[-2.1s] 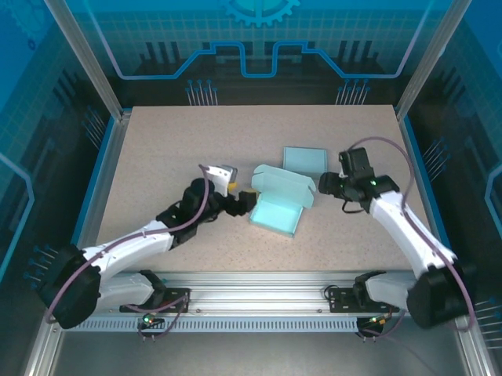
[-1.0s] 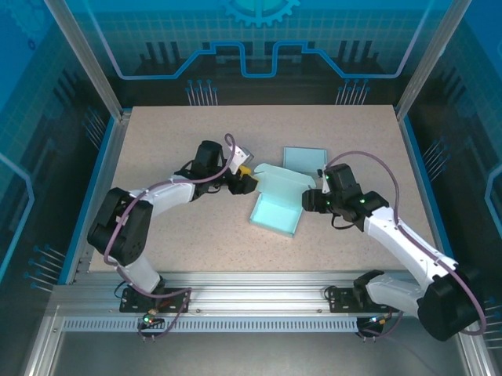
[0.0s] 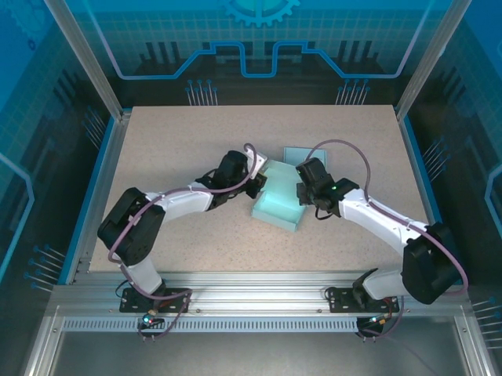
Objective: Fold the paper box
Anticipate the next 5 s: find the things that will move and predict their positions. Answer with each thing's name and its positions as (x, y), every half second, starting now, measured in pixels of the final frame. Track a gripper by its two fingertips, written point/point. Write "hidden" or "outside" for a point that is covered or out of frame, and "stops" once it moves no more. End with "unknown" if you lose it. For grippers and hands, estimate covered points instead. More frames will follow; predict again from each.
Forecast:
light blue paper box: (280, 195) (277, 190) (272, 187) (271, 186) (269, 186) (267, 185) (265, 190) (264, 196) (264, 198) (268, 201) (277, 200)
robot's left gripper: (264, 178)/(265, 178) (256, 174)/(256, 174) (249, 174)/(250, 174) (248, 173)/(249, 173) (250, 172)/(250, 172) (246, 176)/(247, 176) (245, 183)/(246, 183) (245, 189)/(245, 189) (245, 192)/(246, 192) (247, 197)/(248, 197) (254, 198)/(254, 198)
robot's right gripper: (306, 190)/(310, 190) (296, 177)/(302, 177) (290, 177)/(298, 177) (290, 177)/(295, 177) (288, 175)/(292, 175) (284, 175)/(289, 176) (283, 183)/(288, 184) (284, 189)/(288, 189) (283, 194)/(287, 195) (287, 200)/(289, 200) (287, 208)/(289, 209)

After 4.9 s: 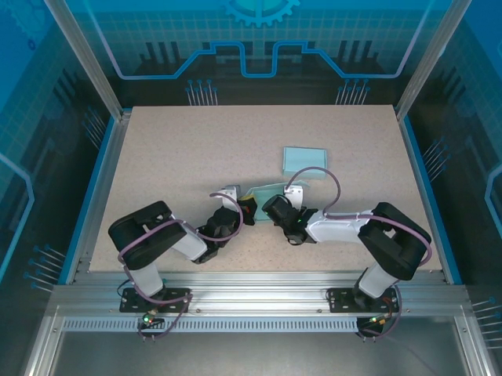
robot's left gripper: (254, 198)/(254, 198) (246, 216)/(254, 217) (239, 200)/(257, 207) (228, 188)/(242, 196) (244, 184)/(253, 191) (253, 183)/(256, 185) (255, 185)/(256, 186) (255, 179)/(255, 180) (252, 178)/(254, 178) (252, 183)/(254, 184) (251, 190)/(253, 190)
robot's right gripper: (287, 208)/(289, 209) (288, 210)/(296, 210) (295, 203)/(316, 202) (315, 190)/(333, 189) (303, 187)/(318, 184) (302, 182)/(309, 180) (301, 182)/(306, 181) (298, 184)/(300, 183) (294, 182)/(297, 182) (294, 190)/(297, 189) (293, 195)/(295, 195)

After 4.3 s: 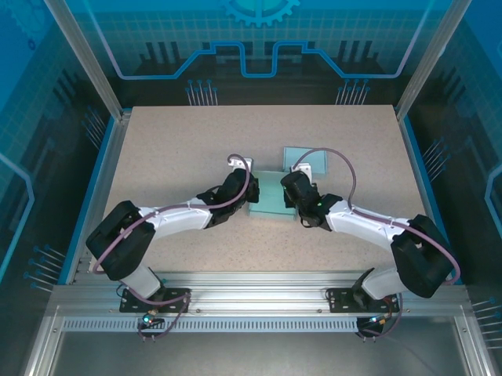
light blue paper box: (274, 195) (274, 197) (274, 200) (275, 202) (275, 202) (275, 201) (275, 202) (275, 204) (272, 206) stops
robot's left gripper: (252, 181)/(255, 181) (252, 187)/(254, 187) (250, 191)/(252, 191) (250, 193)/(252, 193) (250, 199)/(253, 199) (244, 211)/(256, 214) (233, 213)/(255, 220) (216, 193)/(243, 203) (231, 168)/(257, 177) (242, 186)/(260, 193) (243, 194)/(255, 197)
robot's right gripper: (295, 188)/(297, 187) (294, 193)/(296, 193) (292, 197)/(295, 197) (291, 196)/(294, 197) (292, 201)/(296, 201) (293, 210)/(297, 210) (287, 217)/(310, 217) (279, 223)/(309, 218) (297, 196)/(326, 199) (289, 212)/(313, 215) (284, 212)/(306, 216)

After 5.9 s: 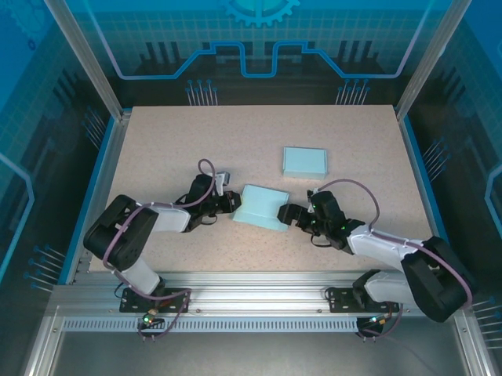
light blue paper box: (262, 208) (263, 206) (271, 204) (280, 203) (282, 202) (281, 202) (280, 202) (278, 203) (276, 205) stops
robot's left gripper: (239, 200)/(240, 200) (240, 199)/(241, 199) (240, 201)/(242, 200) (239, 196)/(252, 206) (263, 208)/(273, 232) (272, 204)/(278, 217) (264, 205)/(267, 216) (252, 212)/(254, 222) (260, 206)/(261, 216) (263, 202)/(263, 215) (259, 195)/(261, 220)
robot's right gripper: (280, 213)/(300, 220) (270, 208)/(285, 214) (272, 202)/(280, 206) (290, 199)/(296, 204) (297, 204)/(303, 211) (297, 202)/(303, 210) (302, 197)/(319, 211) (312, 205)/(336, 213) (313, 198)/(337, 199) (333, 194)/(354, 204) (320, 197)/(343, 202)

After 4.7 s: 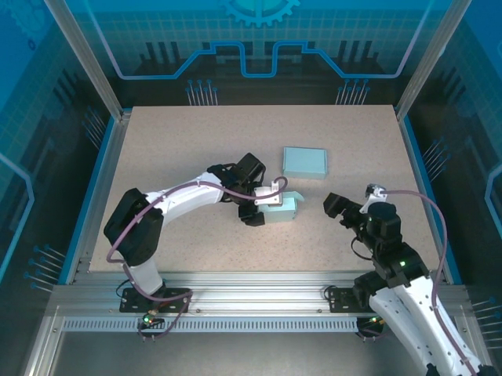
light blue paper box: (274, 206) (272, 206) (271, 206) (271, 206) (271, 206) (271, 206) (273, 204) (274, 204) (275, 196) stops
robot's left gripper: (261, 201)/(262, 220) (256, 184)/(261, 210) (223, 187)/(237, 198) (228, 193)/(237, 198) (237, 198)/(244, 201) (240, 195)/(247, 198) (246, 194)/(247, 195) stops
robot's right gripper: (330, 195)/(353, 204) (309, 198)/(330, 199) (293, 194)/(318, 189) (295, 193)/(310, 190) (294, 195)/(307, 192) (295, 195)/(303, 193) (296, 199)/(301, 198) (294, 201)/(303, 200) (305, 191)/(318, 188) (294, 183)/(305, 177) (295, 174)/(306, 169)

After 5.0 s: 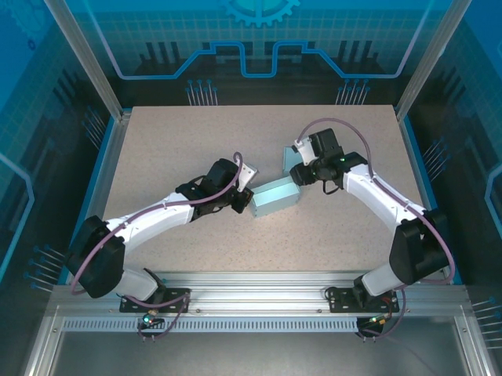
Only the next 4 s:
robot's right gripper: (295, 174)/(306, 169) (292, 174)/(300, 170) (295, 178)/(298, 177) (295, 183)/(298, 182) (295, 183)/(298, 182) (296, 184)/(298, 184) (297, 186)/(298, 185) (294, 184)/(295, 184) (293, 183)/(294, 183)

